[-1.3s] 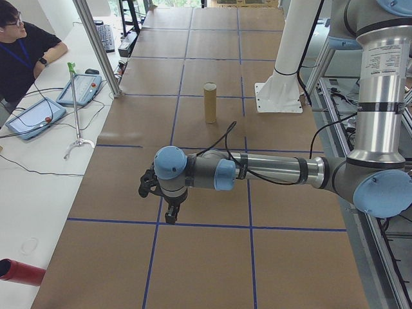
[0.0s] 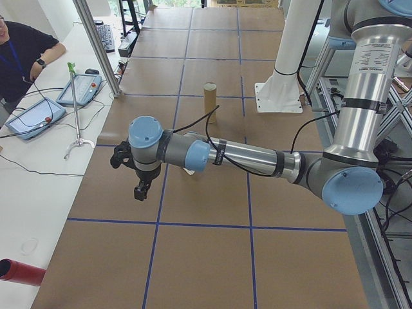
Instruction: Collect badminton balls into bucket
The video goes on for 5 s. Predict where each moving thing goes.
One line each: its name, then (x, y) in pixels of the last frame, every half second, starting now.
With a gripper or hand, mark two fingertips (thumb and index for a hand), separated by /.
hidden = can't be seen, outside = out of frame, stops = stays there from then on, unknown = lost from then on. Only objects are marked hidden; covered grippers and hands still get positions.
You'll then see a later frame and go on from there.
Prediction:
white badminton shuttlecock: (187, 167) hidden hidden hidden hidden (188, 166) (192, 159) (195, 153) (192, 132) (192, 109) (200, 88)
black robot gripper: (138, 200)/(142, 197) (152, 197)/(155, 195) (168, 192)/(172, 189) (185, 184)/(191, 180) (190, 176)/(194, 172) (193, 168)/(197, 163) (195, 160)/(199, 156) (198, 151)/(202, 148) (194, 128)/(198, 125) (194, 102)/(197, 101) (201, 82)/(203, 80)
person's left hand with wristwatch: (30, 73)/(32, 81) (27, 73)/(30, 80) (25, 70)/(26, 77) (21, 66)/(20, 72) (21, 69)/(20, 76) (21, 71)/(19, 78) (19, 68)/(17, 74) (18, 66)/(14, 70) (20, 67)/(17, 72) (21, 67)/(19, 73) (17, 64)/(15, 68)

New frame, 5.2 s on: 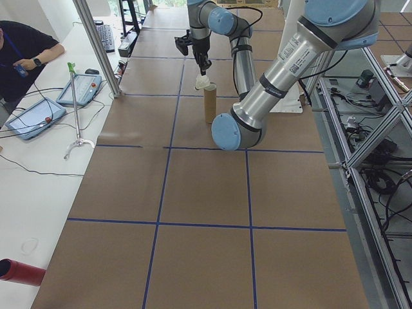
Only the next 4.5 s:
white badminton shuttlecock: (202, 82) (205, 83) (208, 85) stops
black robot gripper: (203, 75)/(205, 73) (207, 76)/(208, 73) (212, 76)/(211, 72) (203, 92)/(200, 88) (179, 124)/(175, 119) (155, 155)/(150, 151) (168, 201)/(167, 196) (176, 232)/(179, 227) (172, 231)/(175, 227) (170, 230)/(173, 226)
person's left hand with wristwatch: (16, 62)/(14, 66) (16, 63)/(14, 67) (16, 63)/(14, 67) (15, 64)/(13, 68) (14, 64)/(13, 68) (14, 64)/(12, 69) (21, 70)/(22, 76) (27, 73)/(29, 81) stops

